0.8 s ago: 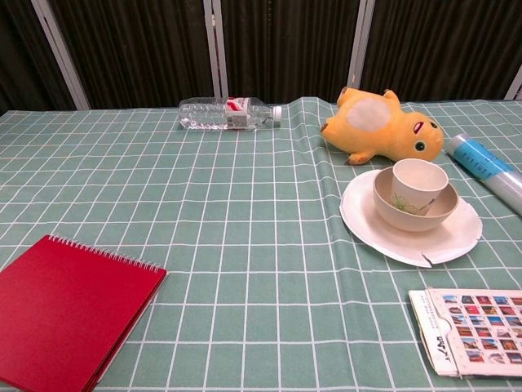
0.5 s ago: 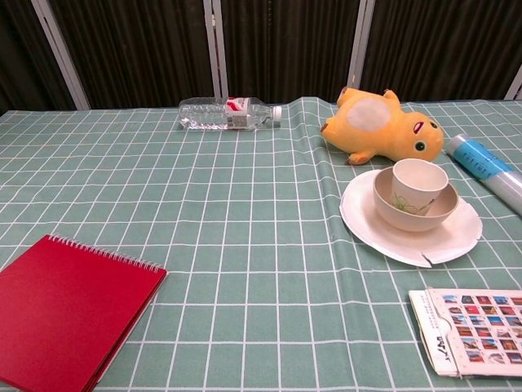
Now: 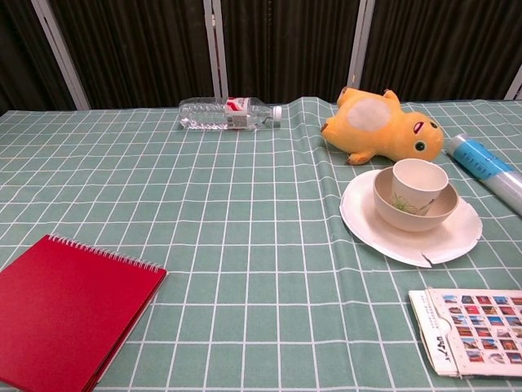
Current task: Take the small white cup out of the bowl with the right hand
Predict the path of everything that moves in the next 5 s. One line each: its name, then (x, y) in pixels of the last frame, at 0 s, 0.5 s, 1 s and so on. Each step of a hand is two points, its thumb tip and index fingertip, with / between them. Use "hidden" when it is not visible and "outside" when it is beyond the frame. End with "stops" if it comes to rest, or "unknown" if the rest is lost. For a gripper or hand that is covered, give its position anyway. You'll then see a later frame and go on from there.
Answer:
small white cup: (417, 189) (417, 189) (417, 189) (416, 190) (410, 181) (457, 146) hidden (520, 206) (519, 229) (517, 251) (516, 256)
right robot hand: outside (476, 189)/(461, 154) (443, 202)/(436, 180) (427, 198)/(425, 185) (420, 187)/(420, 179) (475, 150)/(475, 142) outside outside outside outside outside

